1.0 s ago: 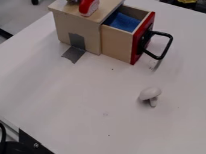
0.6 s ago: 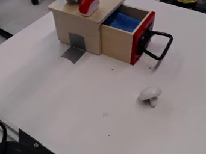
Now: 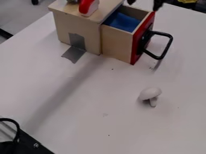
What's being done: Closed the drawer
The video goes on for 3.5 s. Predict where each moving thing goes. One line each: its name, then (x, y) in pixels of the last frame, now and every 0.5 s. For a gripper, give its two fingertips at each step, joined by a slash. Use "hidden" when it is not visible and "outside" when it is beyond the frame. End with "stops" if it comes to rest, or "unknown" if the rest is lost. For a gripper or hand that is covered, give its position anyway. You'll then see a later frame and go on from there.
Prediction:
wooden drawer with red front and black handle: (128, 34) (128, 34) (128, 34) (127, 34) (120, 32) (113, 30) (106, 28) (99, 25)
black robot gripper: (130, 4)/(155, 11) (157, 30)/(180, 38) (154, 49)/(175, 59) (157, 54)/(167, 58) (151, 55)/(158, 58) (144, 42)/(155, 45) (136, 29)/(152, 33) (128, 16)/(149, 21)

